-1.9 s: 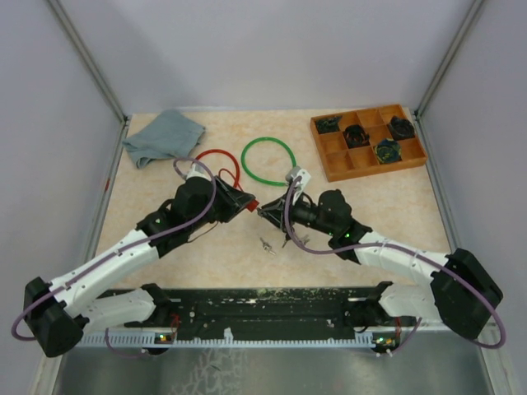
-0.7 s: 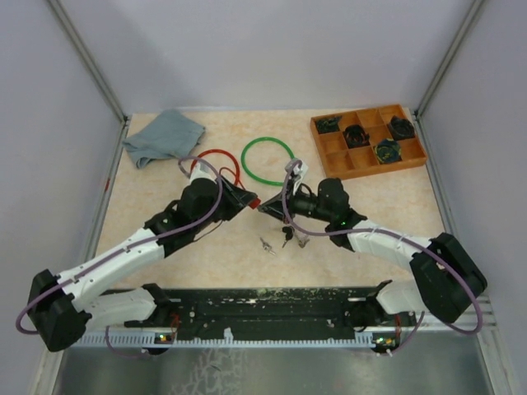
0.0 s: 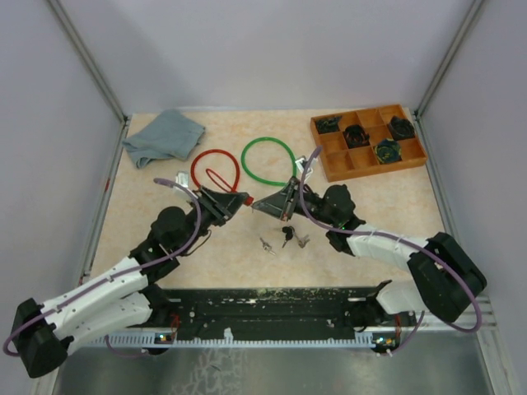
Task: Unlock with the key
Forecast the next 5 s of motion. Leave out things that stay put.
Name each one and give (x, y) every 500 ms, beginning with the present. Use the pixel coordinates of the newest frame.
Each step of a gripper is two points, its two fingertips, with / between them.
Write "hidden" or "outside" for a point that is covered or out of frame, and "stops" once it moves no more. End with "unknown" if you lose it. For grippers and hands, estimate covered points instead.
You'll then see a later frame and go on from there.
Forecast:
small red padlock with thin cable: (235, 192) (233, 193) (236, 195) (239, 198) (240, 198) (243, 198) (246, 199) (246, 200) (246, 200) (245, 203) (245, 205)
robot's left gripper: (244, 197)/(248, 194) (242, 196)/(245, 195) (243, 201)/(247, 198) (246, 204)/(251, 200) (248, 206)/(253, 202) (235, 207)/(244, 198) (241, 206)/(248, 199) (239, 204)/(244, 199) (248, 202)/(248, 202) (242, 202)/(242, 202) (236, 202)/(236, 202)
robot's right gripper: (253, 203)/(254, 203) (254, 204)/(255, 202) (264, 207)/(269, 197) (251, 217)/(259, 203) (249, 208)/(251, 204) (254, 209)/(256, 206) (255, 208)/(257, 205) (255, 210)/(257, 207) (255, 212)/(257, 209) (255, 214)/(257, 211) (254, 220)/(256, 217)

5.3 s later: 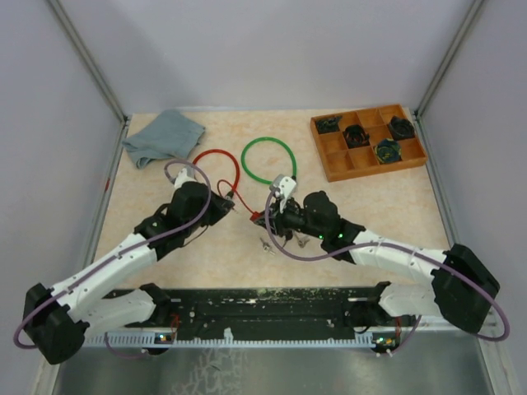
small red padlock with thin cable: (245, 205) (284, 198) (327, 205) (352, 206) (358, 208) (356, 212) stops
small silver keys: hidden hidden (322, 230) hidden hidden (360, 246) stops
orange and black padlock: hidden hidden (198, 198) (198, 198) (198, 198) (198, 198) (198, 198) (198, 198) (198, 198) (205, 209) (220, 227)
robot's left gripper: (232, 204)/(233, 203) (193, 206)/(216, 194) (159, 193)/(187, 183) (157, 199)/(186, 190) (150, 198)/(178, 187) (168, 198)/(195, 189) (175, 194)/(201, 185) (170, 187)/(193, 179) (173, 190)/(192, 185) (176, 214)/(193, 209) (198, 234)/(217, 232)
robot's right gripper: (256, 218)/(258, 215) (299, 211)/(302, 209) (332, 219)/(335, 219) (358, 235)/(361, 237) (362, 228)/(371, 235) (338, 219)/(355, 224) (324, 212)/(341, 211) (323, 213)/(340, 211) stops

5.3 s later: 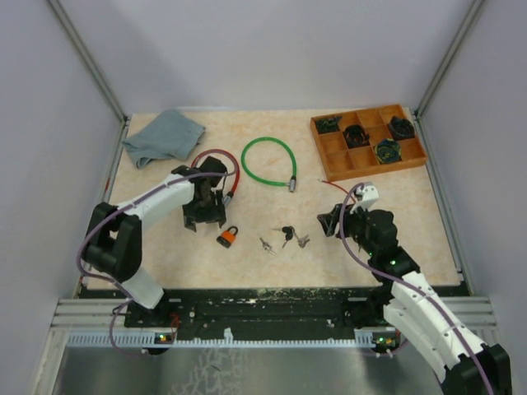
robot's left gripper: (197, 230)/(219, 227) (212, 232)/(236, 236) (218, 234)/(240, 242) (222, 245)/(245, 249) (235, 250)/(261, 253) (222, 231)/(243, 247) (219, 219)/(239, 234) (207, 227)/(230, 234) (211, 238)/(233, 242) (215, 243)/(235, 245) (227, 242)/(249, 240)
robot's right gripper: (318, 216)/(333, 213) (308, 226)/(322, 221) (305, 230)/(319, 224) (304, 230)/(318, 224) (304, 230)/(318, 224) (304, 231)/(318, 225) (304, 230)/(318, 224) (304, 230)/(318, 224) (304, 230)/(318, 224) (303, 231)/(316, 224) (292, 228)/(303, 222)

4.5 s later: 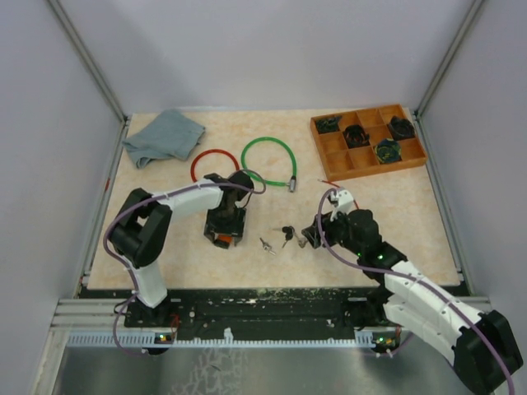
bunch of black-headed keys: (286, 234) (286, 234) (286, 234) (284, 234) (278, 223) (275, 220) (273, 220) (273, 220) (273, 220) (273, 219) (278, 222)
robot's left gripper: (216, 243)/(236, 245) (227, 242)/(249, 240) (224, 232)/(245, 227) (231, 232)/(251, 227) (243, 225)/(257, 219) (248, 212)/(259, 217) (258, 210)/(266, 219) (264, 213)/(271, 224) (267, 212)/(274, 223) (272, 217)/(274, 222) (268, 220)/(269, 220)
robot's right gripper: (302, 231)/(316, 225) (291, 228)/(303, 222) (288, 228)/(294, 225) (287, 228)/(287, 228) (277, 211)/(277, 211) (273, 208)/(274, 208) (272, 210)/(272, 210) (273, 210)/(273, 210) (271, 211)/(272, 211) (272, 210)/(272, 209) (280, 216)/(281, 216)

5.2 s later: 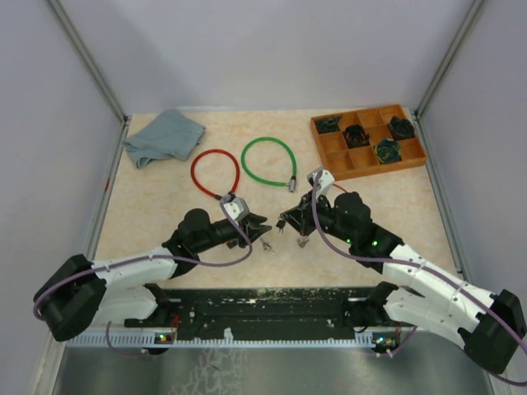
bunch of black-headed keys: (281, 223) (278, 221) (276, 222) (276, 221) (277, 218) (265, 217) (258, 224) (261, 230) (266, 235) (273, 224) (275, 219)
robot's left gripper: (268, 220)/(272, 227) (271, 222)/(275, 231) (272, 219)/(277, 228) (277, 222)/(281, 229) (277, 220)/(277, 220) (259, 221)/(259, 221) (249, 238)/(249, 238) (254, 242)/(254, 242) (255, 237)/(257, 240) (258, 215)/(264, 220) (260, 210)/(265, 213)
robot's right gripper: (280, 214)/(281, 214) (278, 211)/(278, 211) (276, 213)/(276, 212) (276, 214)/(276, 214) (279, 219)/(282, 217) (284, 223)/(296, 210) (265, 235)/(269, 220) (257, 238)/(258, 228) (263, 233)/(263, 232) (272, 217)/(272, 216) (276, 212)/(276, 211)

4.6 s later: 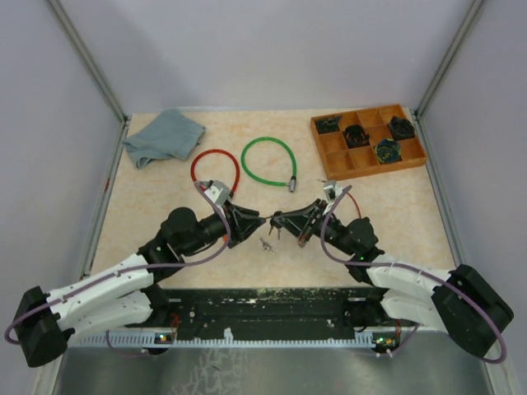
bunch of black-headed keys: (275, 223) (275, 218) (272, 212) (268, 205) (266, 206) (267, 214) (267, 219) (268, 222) (272, 227) (279, 233) (282, 236)
robot's left gripper: (260, 213)/(265, 218) (262, 208)/(266, 212) (268, 207)/(269, 207) (260, 197)/(260, 197) (257, 197)/(257, 197) (258, 205)/(258, 205) (260, 208)/(260, 208) (257, 209)/(259, 208) (227, 214)/(245, 207) (217, 235)/(242, 226) (221, 238)/(241, 227)
robot's right gripper: (275, 215)/(276, 215) (276, 211)/(276, 211) (275, 210)/(275, 210) (275, 219)/(280, 214) (274, 220)/(281, 207) (263, 219)/(268, 209) (262, 219)/(265, 211) (262, 216)/(263, 215) (264, 221)/(265, 220) (277, 232)/(277, 231) (277, 233)/(277, 232)

